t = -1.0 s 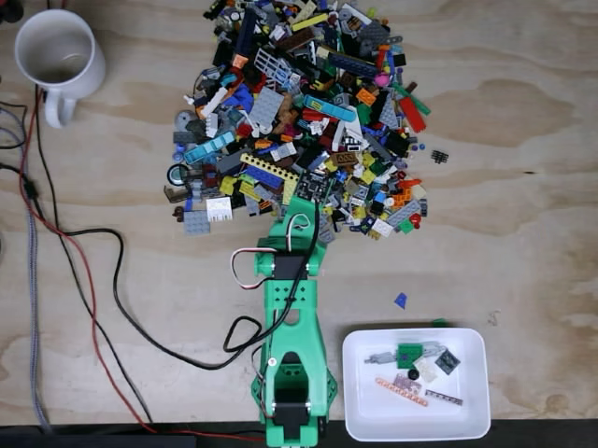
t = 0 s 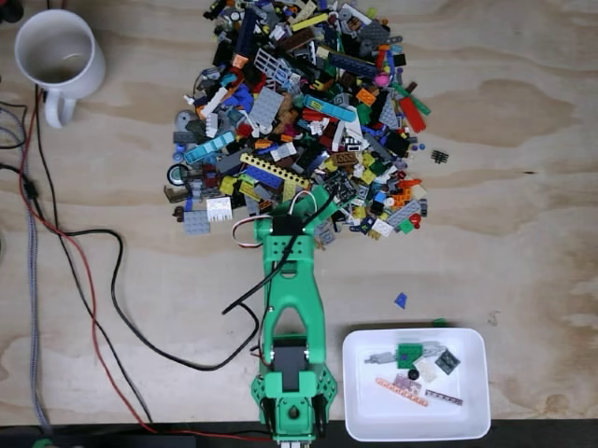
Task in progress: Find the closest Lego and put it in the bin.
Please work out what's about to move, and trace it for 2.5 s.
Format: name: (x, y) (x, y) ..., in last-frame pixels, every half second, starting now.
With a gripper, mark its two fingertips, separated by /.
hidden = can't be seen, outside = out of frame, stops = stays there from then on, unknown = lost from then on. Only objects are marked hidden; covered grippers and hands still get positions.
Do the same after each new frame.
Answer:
gripper: (299, 235)/(283, 242) (301, 224)/(283, 230) (291, 227)/(274, 234) (298, 224)/(290, 228) (294, 219)/(288, 224) (391, 279)/(382, 282)

